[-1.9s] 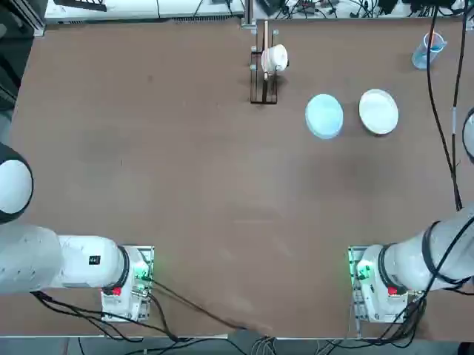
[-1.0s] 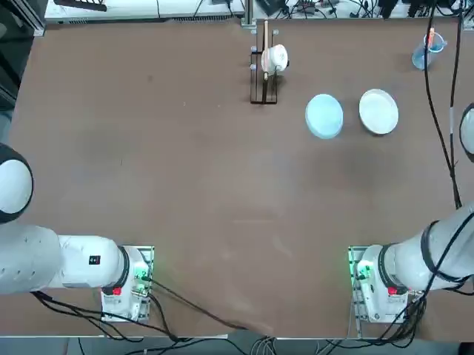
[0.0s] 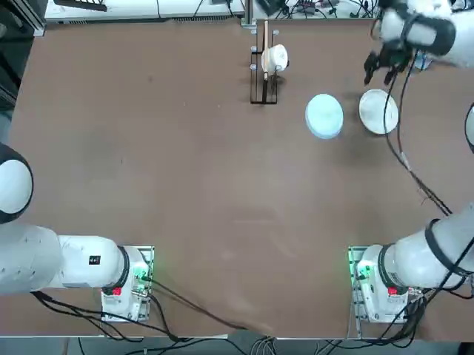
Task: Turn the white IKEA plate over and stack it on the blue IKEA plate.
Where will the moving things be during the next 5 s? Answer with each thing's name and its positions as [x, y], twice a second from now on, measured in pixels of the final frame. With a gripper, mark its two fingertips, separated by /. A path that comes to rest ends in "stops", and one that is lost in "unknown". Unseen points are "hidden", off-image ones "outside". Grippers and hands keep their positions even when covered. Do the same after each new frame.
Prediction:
white plate: [378, 112] [378, 112] [378, 112] [379, 112] [382, 116] [382, 110] [384, 89] [362, 84] [335, 77] [317, 70] [306, 69]
right gripper: [366, 84]/[387, 84] [358, 116]/[378, 116] [358, 124]/[374, 125] [358, 122]/[370, 124] [361, 119]/[368, 120] [364, 108]/[369, 108] [366, 86]/[371, 85] [350, 75]/[355, 75] [332, 63]/[335, 64] [321, 56]/[324, 58] [315, 58]/[317, 61]

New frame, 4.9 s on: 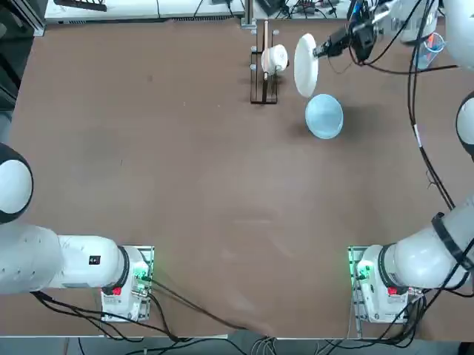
white plate: [306, 65] [307, 82] [308, 97] [312, 104] [314, 109] [321, 110] [329, 110] [331, 110] stops
right gripper: [314, 53]/[316, 55] [317, 74]/[318, 77] [320, 93]/[321, 96] [323, 102]/[324, 105] [327, 108]/[328, 111] [336, 112]/[337, 115] [346, 113]/[347, 116] [351, 110]/[354, 114] [362, 106]/[368, 112] [378, 87]/[383, 92] [375, 73]/[382, 74]

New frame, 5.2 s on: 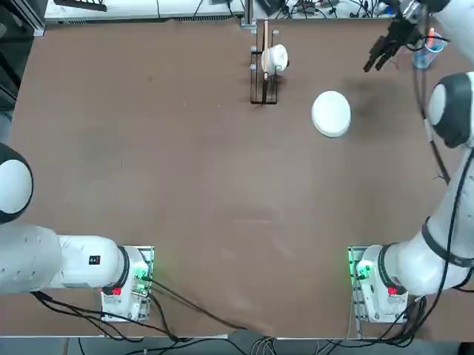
right gripper: [366, 72]/[378, 70] [349, 89]/[365, 86] [349, 101]/[365, 98] [349, 103]/[366, 100] [349, 108]/[367, 105] [349, 108]/[367, 105] [350, 104]/[367, 101] [356, 86]/[373, 84] [366, 59]/[386, 59] [368, 45]/[388, 47] [363, 40]/[384, 40]

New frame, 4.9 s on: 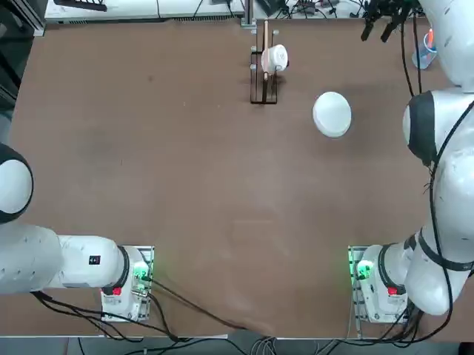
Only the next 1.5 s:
right gripper: [364, 41]/[384, 42] [360, 37]/[382, 35] [380, 24]/[405, 23] [390, 17]/[417, 17]

